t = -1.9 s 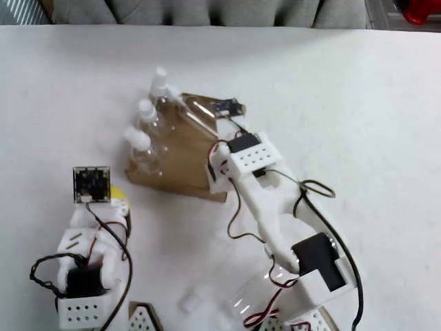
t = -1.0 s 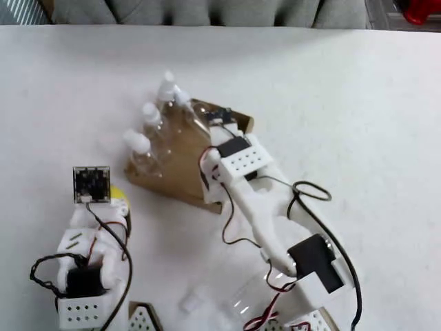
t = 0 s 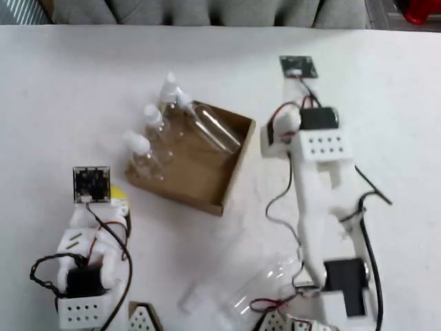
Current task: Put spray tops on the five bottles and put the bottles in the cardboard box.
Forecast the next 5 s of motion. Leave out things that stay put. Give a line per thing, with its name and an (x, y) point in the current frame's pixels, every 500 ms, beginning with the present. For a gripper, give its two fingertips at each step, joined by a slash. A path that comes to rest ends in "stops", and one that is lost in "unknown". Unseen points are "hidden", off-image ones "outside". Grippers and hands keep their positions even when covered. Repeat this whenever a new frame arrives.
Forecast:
cardboard box: (191, 154) (191, 154) (191, 154) (190, 155) (186, 161) (180, 169) (176, 173) stops
clear bottle with spray top: (144, 156) (144, 156) (144, 156) (142, 155) (135, 154) (127, 153) (123, 153) stops
clear bottle with spray top: (158, 133) (158, 133) (158, 133) (157, 134) (154, 135) (150, 139) (147, 141) stops
clear bottle with spray top: (171, 106) (171, 106) (171, 106) (171, 107) (171, 111) (173, 118) (175, 122) stops
clear plastic bottle: (214, 128) (214, 128) (214, 128) (214, 130) (213, 138) (212, 148) (209, 156) stops
white spray top with tube: (189, 105) (189, 105) (189, 105) (189, 106) (191, 110) (194, 116) (196, 122) (196, 123) (196, 124) hidden hidden
right gripper: (282, 120)/(294, 118) (271, 105)/(283, 103) (263, 101)/(275, 99) (258, 116)/(269, 114) (255, 136)/(266, 134) (252, 157)/(262, 155) (243, 164)/(254, 161) (230, 152)/(242, 147) (216, 141)/(229, 132) (192, 148)/(205, 139) (192, 156)/(209, 143)

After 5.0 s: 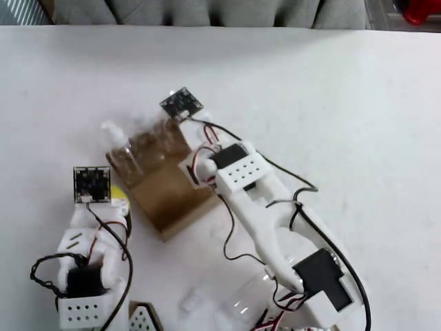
clear plastic bottle: (209, 159) (209, 159) (209, 159) (209, 159) (209, 159) (208, 159) (207, 159) (206, 159) (201, 160) (198, 159) (200, 157)
right gripper: (192, 156)/(209, 143) (195, 149)/(212, 138) (194, 144)/(213, 133) (191, 142)/(211, 131) (187, 142)/(207, 130) (187, 143)/(206, 131) (187, 145)/(205, 132) (186, 146)/(203, 134) (184, 146)/(201, 134) (184, 142)/(198, 133) (187, 134)/(198, 127)

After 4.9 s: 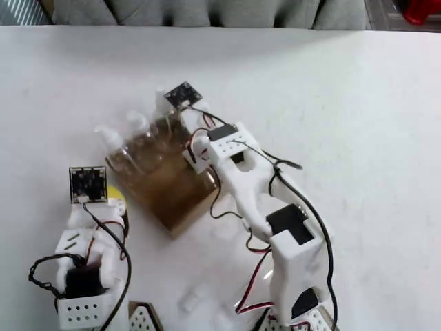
cardboard box: (173, 168) (176, 167) (180, 166) (184, 165) (188, 165) (191, 167) stops
clear bottle with spray top: (119, 153) (125, 152) (128, 151) (132, 151) (136, 151) stops
clear bottle with spray top: (145, 141) (149, 139) (151, 137) (154, 137) (158, 137) (161, 137) stops
clear bottle with spray top: (167, 121) (171, 119) (174, 117) (177, 116) (181, 116) (184, 117) stops
clear plastic bottle: (198, 157) (204, 155) (210, 152) (214, 149) (222, 144) (237, 143) (273, 147) (296, 167) (309, 180) stops
white spray top with tube: hidden hidden hidden (199, 111) (207, 108) (225, 108) (266, 112) hidden hidden hidden hidden
right gripper: (186, 134)/(197, 128) (191, 132)/(203, 125) (196, 128)/(207, 121) (201, 124)/(212, 117) (209, 120)/(220, 113) (225, 118)/(236, 111) (265, 122)/(276, 117) (284, 143)/(295, 138) (290, 152)/(301, 147) (276, 141)/(287, 137) (263, 131)/(273, 126)

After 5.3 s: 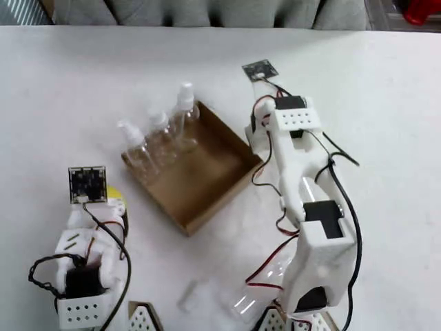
cardboard box: (192, 168) (181, 167) (169, 167) (157, 167) stops
clear bottle with spray top: (139, 152) (127, 146) (116, 140) (105, 134) stops
clear bottle with spray top: (163, 137) (154, 135) (145, 134) (136, 132) stops
clear bottle with spray top: (186, 118) (179, 118) (172, 118) (165, 119) stops
clear plastic bottle: (308, 183) (305, 182) (302, 181) (298, 181) (298, 181) (298, 183) stops
right gripper: (254, 125)/(265, 120) (239, 130)/(249, 125) (223, 135)/(233, 129) (207, 140)/(217, 134) (209, 137)/(221, 130) (216, 128)/(229, 118) (224, 126)/(238, 115) (239, 136)/(252, 125) (242, 143)/(253, 132) (242, 148)/(252, 137) (242, 153)/(252, 143)

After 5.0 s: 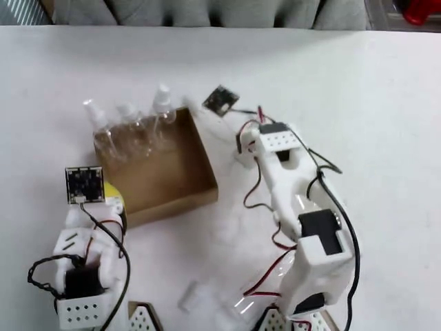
left gripper: (99, 184)/(106, 182) (99, 184)/(106, 182) (99, 184)/(106, 182) (101, 181)/(108, 179) (112, 167)/(118, 167) (167, 145)/(173, 146) (216, 124)/(222, 124) (243, 118)/(251, 117) (227, 125)/(247, 118) (211, 129)/(244, 116) (206, 128)/(236, 119)
right gripper: (242, 153)/(252, 143) (253, 147)/(262, 137) (264, 140)/(273, 132) (282, 136)/(292, 129) (333, 139)/(344, 137) (349, 150)/(360, 150) (344, 159)/(354, 159) (331, 170)/(341, 168) (327, 170)/(338, 169) (324, 172)/(334, 170) (320, 173)/(330, 171)

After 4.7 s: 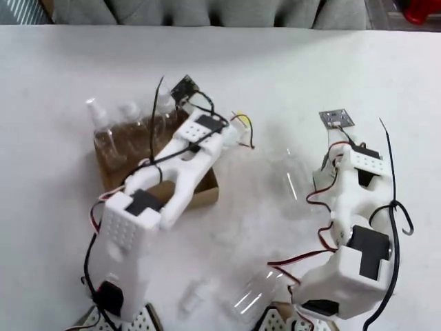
left gripper: (207, 129)/(243, 116) (206, 127)/(232, 122) (208, 127)/(220, 127) (226, 145)/(233, 148) (241, 177)/(247, 183) (251, 197)/(263, 216) (256, 196)/(280, 226) (254, 168)/(276, 189) (247, 160)/(273, 178) (248, 159)/(255, 165) (260, 156)/(266, 161)

